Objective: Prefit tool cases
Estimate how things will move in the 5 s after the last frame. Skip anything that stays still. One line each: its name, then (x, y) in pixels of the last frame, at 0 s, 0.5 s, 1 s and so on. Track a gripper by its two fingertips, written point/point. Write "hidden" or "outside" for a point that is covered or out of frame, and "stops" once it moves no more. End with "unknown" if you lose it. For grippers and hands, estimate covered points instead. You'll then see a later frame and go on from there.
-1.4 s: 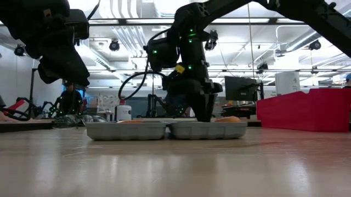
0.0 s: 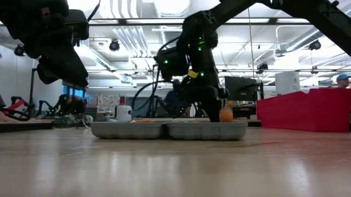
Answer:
gray plastic tool case: (169, 131) (172, 131) (176, 131) (179, 131) (179, 131) (179, 131) (179, 131) (185, 131) (191, 131) (189, 130) (187, 130)
orange-handled screwdriver: (225, 115) (229, 117) (233, 119) (237, 121) (237, 121) (237, 121) (237, 121) (242, 121) (247, 121) (242, 121) (238, 121)
orange-handled claw hammer: hidden hidden hidden (202, 122) (202, 122) (202, 122) (202, 122) (207, 122) (213, 122) (209, 122) (206, 122)
robot's left gripper: (86, 85)/(86, 77) (85, 85)/(85, 77) (84, 86)/(84, 78) (82, 87)/(82, 79) (82, 87)/(82, 79) (81, 87)/(81, 79) (80, 88)/(80, 79) stops
robot's right gripper: (219, 130)/(220, 130) (215, 129)/(215, 129) (233, 124)/(233, 123) (242, 116)/(242, 116) (236, 115)/(235, 116) (246, 111)/(233, 117) (252, 110)/(236, 119) (264, 121)/(246, 128) (261, 123)/(246, 128) (258, 124)/(249, 127) (250, 118)/(245, 120)

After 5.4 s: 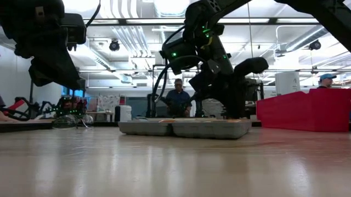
gray plastic tool case: (185, 130) (185, 130) (185, 130) (186, 130) (188, 129) (199, 128) (201, 129) (197, 130) stops
orange-handled screwdriver: (235, 121) (235, 121) (235, 121) (236, 121) (235, 119) (225, 118) (223, 116) (222, 112) (201, 94) (185, 79) (183, 93)
robot's left gripper: (77, 89)/(77, 80) (76, 89)/(76, 80) (75, 89)/(75, 80) (75, 89)/(75, 80) (75, 89)/(75, 80) (75, 89)/(75, 80) (75, 89)/(75, 80) (75, 89)/(75, 80) (77, 86)/(77, 77) (85, 77)/(85, 67) (89, 72)/(89, 62)
robot's right gripper: (244, 116)/(241, 117) (249, 113)/(237, 118) (255, 116)/(241, 122) (257, 124)/(245, 128) (255, 124)/(249, 127) (256, 124)/(253, 125) (260, 124)/(257, 125) (255, 116)/(252, 117) (236, 105)/(234, 105) (211, 87)/(210, 88) (207, 88)/(207, 89)

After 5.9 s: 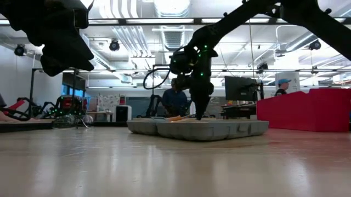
orange-handled screwdriver: (178, 119) (174, 118) (168, 117) (157, 116) (153, 117) hidden hidden hidden hidden hidden hidden
orange-handled claw hammer: (200, 121) (200, 121) (200, 121) (200, 121) (200, 121) (200, 121) (200, 121) (200, 121) (200, 121) (200, 121) (207, 122)
robot's left gripper: (92, 69)/(92, 58) (92, 68)/(92, 57) (93, 64)/(92, 53) (93, 64)/(93, 53) (93, 64)/(92, 53) (92, 63)/(92, 53) (92, 63)/(92, 52) (90, 61)/(89, 50) (81, 41)/(77, 26) (76, 38)/(72, 23) (74, 41)/(70, 26)
robot's right gripper: (199, 119)/(199, 119) (193, 117)/(193, 117) (189, 116)/(189, 116) (177, 112)/(177, 112) (167, 116)/(168, 116) (170, 115)/(171, 114) (178, 110)/(179, 111) (168, 109)/(168, 110) (164, 116)/(162, 117) (152, 117)/(151, 116) (160, 128)/(158, 128)

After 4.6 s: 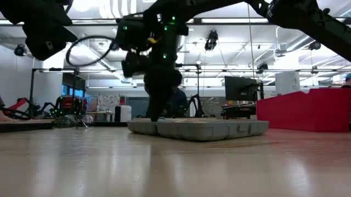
orange-handled claw hammer: (200, 121) (208, 122) (225, 123) (227, 123) (227, 123) (227, 123) (227, 123) (227, 123) (230, 123) (233, 123) (236, 123)
robot's left gripper: (75, 39)/(71, 23) (74, 41)/(69, 26) (74, 39)/(70, 24) (75, 36)/(71, 20) (74, 36)/(69, 20) (95, 43)/(93, 29) (124, 48)/(124, 38) (134, 82)/(135, 75) (144, 97)/(146, 91) stops
robot's right gripper: (155, 120)/(154, 119) (159, 128)/(157, 128) (165, 127)/(158, 129) (185, 82)/(182, 85) (215, 71)/(213, 74) (239, 91)/(238, 93) (248, 109)/(247, 110) (246, 118)/(245, 118) (246, 120)/(246, 120) (243, 123)/(243, 123) (237, 132)/(237, 132)

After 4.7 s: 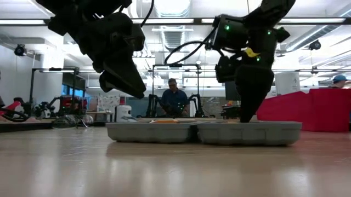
gray plastic tool case: (204, 134) (204, 133) (200, 131) (192, 129) (185, 128) (182, 135) stops
orange-handled claw hammer: (234, 123) (237, 123) (234, 120) (227, 117) (217, 114) (200, 116) stops
robot's left gripper: (143, 97)/(145, 91) (142, 98)/(143, 92) (140, 99)/(142, 93) (140, 99)/(142, 93) (140, 99)/(141, 93) (138, 100)/(139, 95) (138, 95)/(139, 89) (135, 91)/(134, 84) (120, 67)/(118, 57) (101, 63)/(99, 53) (85, 64)/(82, 54)
robot's right gripper: (243, 126)/(243, 126) (236, 132)/(236, 132) (234, 129)/(234, 129) (218, 115)/(218, 115) (213, 111)/(213, 111) (209, 109)/(209, 109) (212, 114)/(212, 114) (202, 94)/(201, 97) (205, 91)/(201, 94) (204, 87)/(196, 90) (205, 101)/(192, 101)

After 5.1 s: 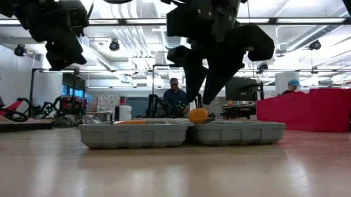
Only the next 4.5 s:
orange-handled claw hammer: (201, 116) (200, 116) (197, 115) (196, 113) (190, 94) (185, 75) (178, 94) (170, 100) (172, 101) (176, 103)
robot's left gripper: (84, 63)/(82, 52) (85, 61)/(83, 50) (84, 61)/(81, 50) (84, 61)/(81, 50) (84, 61)/(82, 50) (89, 59)/(88, 49) (97, 66)/(97, 58) (104, 69)/(105, 62) (107, 68)/(107, 60) (106, 67)/(107, 59)
robot's right gripper: (206, 103)/(192, 101) (208, 123)/(192, 119) (200, 124)/(190, 121) (197, 121)/(192, 120) (188, 95)/(185, 94) (177, 72)/(177, 72) (172, 91)/(172, 91) (162, 99)/(162, 98) (163, 100)/(164, 99) (168, 102)/(169, 102)

